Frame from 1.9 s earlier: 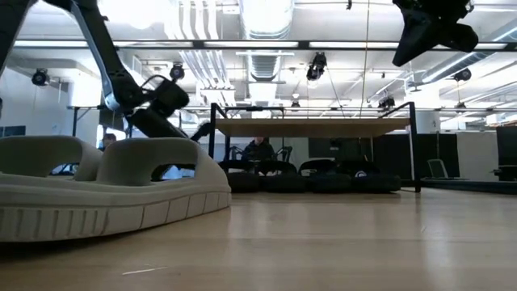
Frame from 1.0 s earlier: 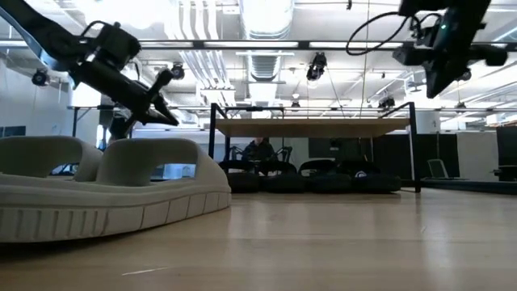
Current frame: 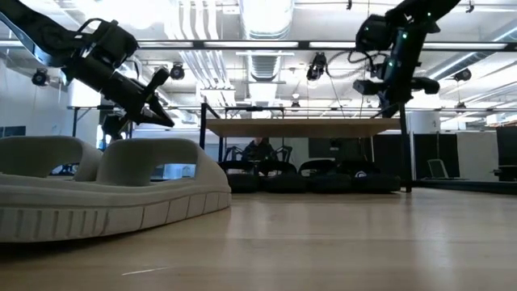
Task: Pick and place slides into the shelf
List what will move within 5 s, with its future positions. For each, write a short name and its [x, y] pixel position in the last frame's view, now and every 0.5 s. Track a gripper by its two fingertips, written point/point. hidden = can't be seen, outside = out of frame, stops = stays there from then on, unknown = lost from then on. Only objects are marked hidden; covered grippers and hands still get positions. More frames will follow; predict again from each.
black slide sandal: [370, 178] [370, 178] [370, 178] [370, 178] [370, 178] [370, 178] [370, 178] [370, 178] [365, 178] [359, 178] [361, 178]
robot's left gripper: [175, 124]/[175, 124] [181, 131]/[181, 131] [209, 116]/[209, 116] [215, 112]/[215, 112] [187, 115]/[187, 115] [183, 90]/[183, 90] [181, 100]/[181, 100] [184, 104]/[184, 104] stops
robot's right gripper: [384, 123]/[384, 123] [390, 111]/[390, 111] [415, 101]/[415, 101] [416, 101]/[416, 101] [436, 94]/[436, 94] [452, 93]/[452, 93] [440, 144]/[440, 144] [409, 185]/[409, 185] [383, 192]/[383, 192] [370, 188]/[370, 188] [392, 194]/[392, 194]

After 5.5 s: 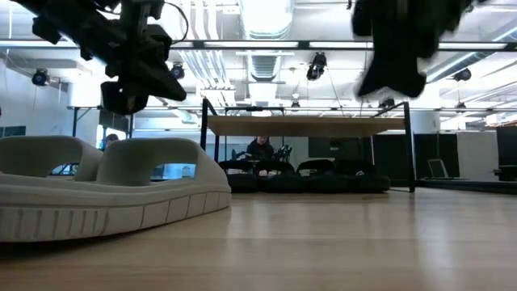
robot's left gripper: [188, 96]/[188, 96] [175, 76]/[176, 67] [101, 33]/[98, 22] outside outside outside outside outside stops
robot's right gripper: [358, 108]/[359, 109] [327, 3]/[330, 26] [291, 16]/[294, 34] [222, 15]/[240, 31] [177, 100]/[200, 98] [170, 128]/[193, 120] [172, 131]/[195, 122] [181, 145]/[202, 134] [180, 145]/[201, 134] [174, 138]/[194, 128] [174, 170]/[192, 157]

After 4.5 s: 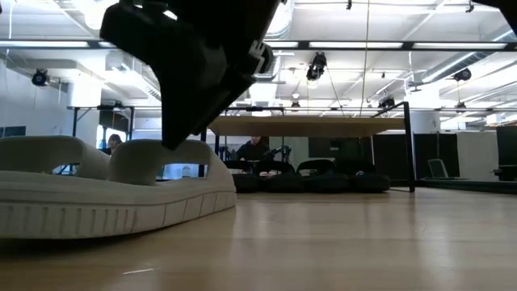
white slide sandal: [118, 192] [116, 189] [128, 130] [202, 29] [267, 16] [295, 55] [291, 83] [284, 94] [288, 97] [291, 99] [290, 95]
robot's left gripper: outside outside outside outside outside [22, 35]/[15, 25] [83, 48]/[84, 42] [101, 52]/[104, 47] stops
robot's right gripper: [174, 138]/[194, 128] [174, 170]/[192, 157] [183, 141]/[183, 141] [225, 22]/[225, 22] outside [297, 49]/[297, 49] [286, 80]/[286, 80] [271, 102]/[271, 102] [277, 108]/[277, 108] [291, 109]/[292, 106] [293, 97]/[295, 91]

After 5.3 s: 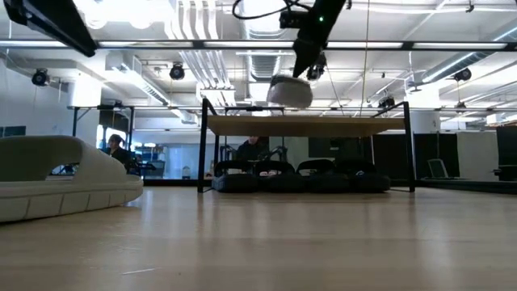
white slide sandal: [290, 92] [287, 107] stops
white slide sandal: [61, 179] [61, 179] [61, 179] [63, 180] [64, 180] [65, 180] [65, 180] [65, 179] [108, 123] [151, 67] [194, 32]
robot's left gripper: [98, 57]/[99, 52] [96, 63]/[96, 59] [93, 69]/[87, 68] [65, 109]/[55, 110] [24, 139]/[8, 143] [47, 138]/[35, 144] [41, 129]/[17, 139] [60, 156]/[37, 171] [91, 162]/[90, 164] [115, 85]/[115, 85] [192, 22]/[192, 22]
robot's right gripper: [294, 77]/[297, 73] [306, 81]/[309, 77] [317, 43]/[322, 43] [345, 8]/[354, 13] [343, 18]/[354, 21] [342, 22]/[352, 24] [342, 22]/[353, 24] [342, 22]/[353, 25] [342, 22]/[353, 25] [339, 21]/[351, 24] [329, 6]/[344, 9]

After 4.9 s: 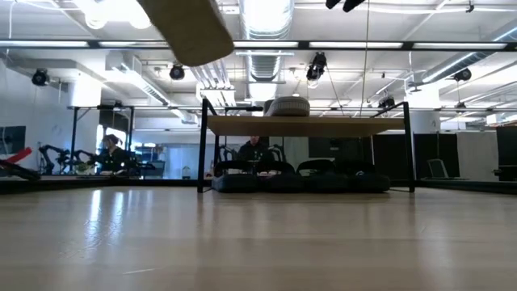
white slide sandal: [186, 23] [225, 69] [235, 90] [238, 104] [236, 104] [233, 102] [233, 103] [235, 94] [221, 91] [236, 100] [248, 107]
robot's left gripper: [180, 18]/[180, 18] [226, 64]/[226, 64] [236, 88]/[236, 88] [236, 99]/[236, 99] [232, 98]/[235, 105] [223, 93]/[228, 98] [237, 99]/[241, 104] [225, 80]/[230, 85] [229, 81]/[234, 84] [240, 80]/[246, 83] [234, 92]/[239, 97]
robot's right gripper: [330, 9]/[345, 12] outside outside outside outside/[355, 0] outside/[355, 2] [339, 1]/[355, 4] [340, 3]/[355, 6] [341, 23]/[356, 25] stops

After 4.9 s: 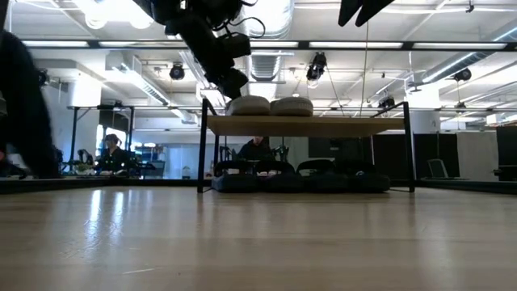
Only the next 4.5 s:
white slide sandal: [292, 107] [292, 107] [292, 107] [288, 107] [282, 107] stops
robot's left gripper: [236, 95]/[241, 99] [220, 64]/[226, 62] [186, 71]/[193, 68] [180, 73]/[186, 70] [180, 75]/[187, 72] [189, 59]/[194, 52] [158, 6]/outside outside outside [121, 16]/[114, 0]
robot's right gripper: [342, 26]/[356, 27] [346, 49]/[361, 49] [330, 97]/[332, 97] [317, 122]/[317, 122] [305, 121]/[305, 121] [314, 71]/[314, 72] outside outside outside outside

